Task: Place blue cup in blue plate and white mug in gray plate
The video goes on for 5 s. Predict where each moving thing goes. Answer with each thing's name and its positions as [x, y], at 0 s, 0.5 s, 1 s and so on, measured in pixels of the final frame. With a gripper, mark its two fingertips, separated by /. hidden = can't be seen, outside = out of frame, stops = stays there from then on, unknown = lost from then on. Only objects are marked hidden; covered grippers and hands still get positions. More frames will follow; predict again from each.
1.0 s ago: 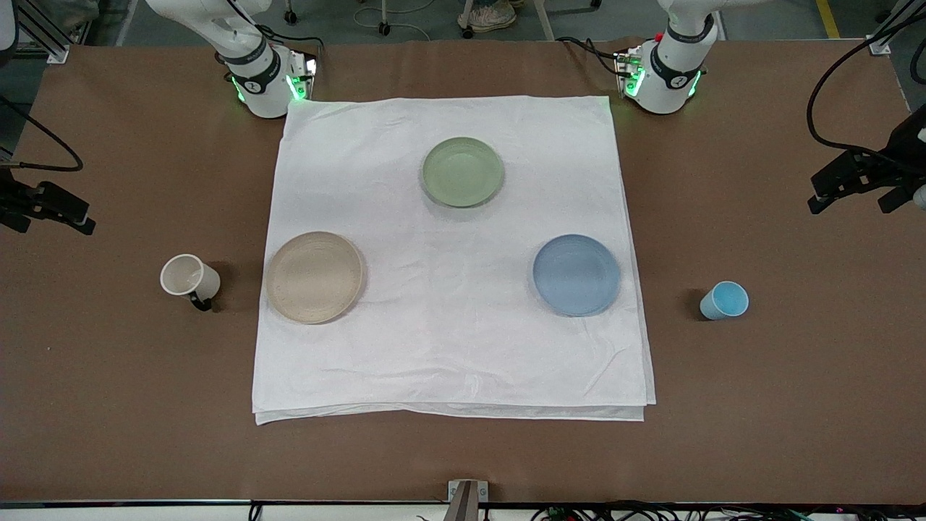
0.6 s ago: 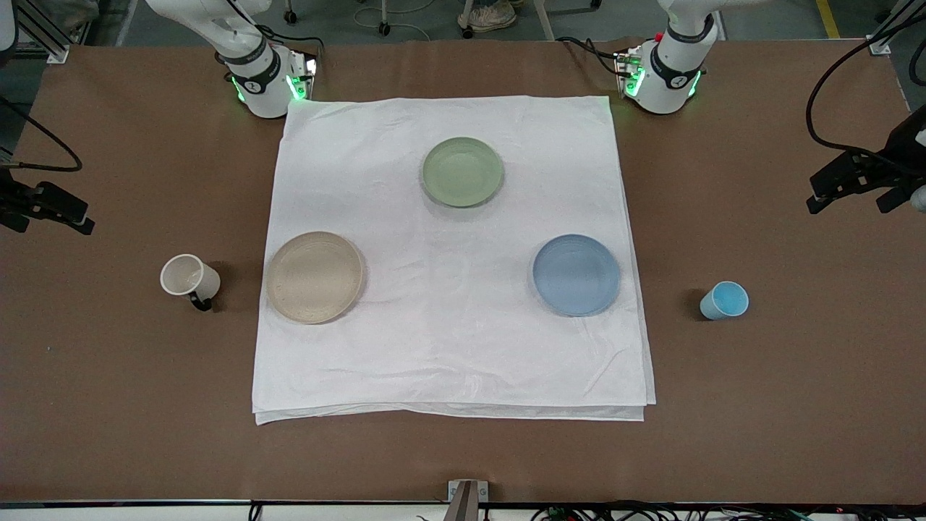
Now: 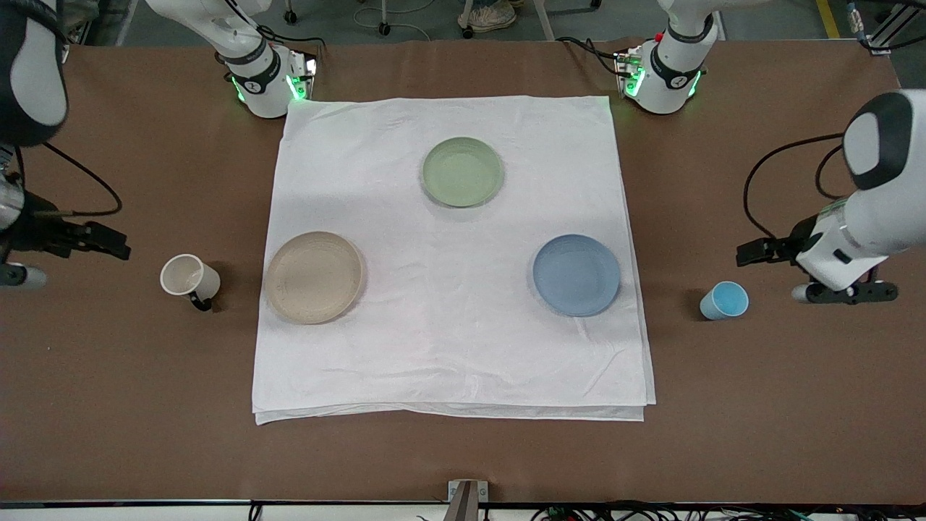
blue cup: [725, 301] [725, 301] [725, 301] [726, 300] [728, 298] hidden hidden hidden hidden [582, 271] [582, 271]
white mug with black handle: [190, 279] [190, 279] [190, 279] [190, 279] [189, 279] [188, 278] [208, 276] [259, 271] [291, 269] [303, 267] [308, 266]
robot's left gripper: [738, 264]/[787, 262] [705, 296]/[746, 293] [699, 303]/[730, 300] [706, 299]/[713, 299] [710, 293]/[711, 292] [606, 270]/[607, 269] [564, 269]/[566, 269] [560, 273]/[570, 270] [612, 275]/[655, 267] [741, 250]/[795, 245] [806, 220]/[868, 218]
robot's right gripper: [76, 256]/[130, 257] [146, 309]/[190, 300] [170, 323]/[207, 308] [186, 320]/[219, 305] [195, 312]/[218, 300] [204, 307]/[211, 303] [206, 305]/[213, 301] [283, 297]/[291, 295] [296, 300]/[304, 299] [309, 298]/[317, 297] [303, 296]/[325, 295]

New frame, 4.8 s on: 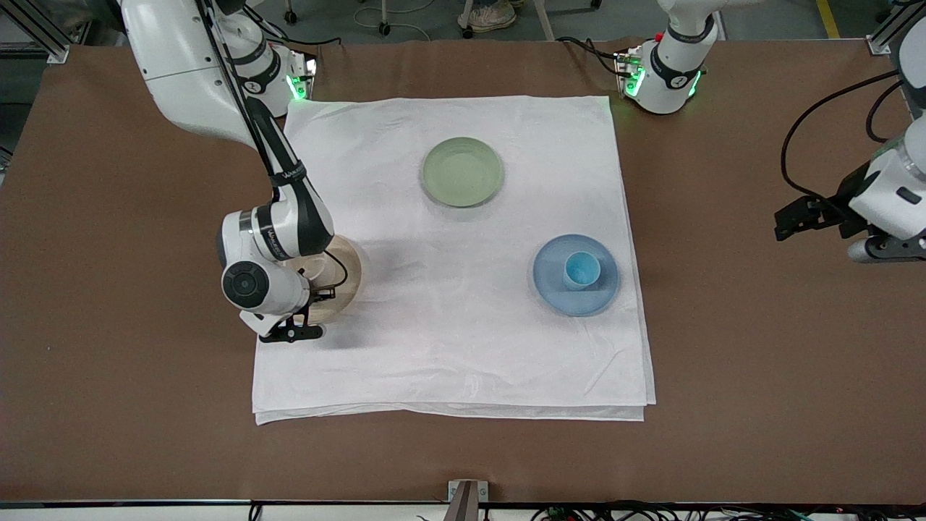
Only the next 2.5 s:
robot's left gripper: [778, 236]/[837, 234] [815, 210]/[879, 208] [812, 208]/[876, 207] [800, 205]/[864, 206] stops
robot's right gripper: [312, 296]/[321, 295] [278, 293]/[317, 294] [188, 297]/[237, 304] [36, 284]/[89, 294] [2, 234]/[63, 237] [16, 234]/[77, 237]

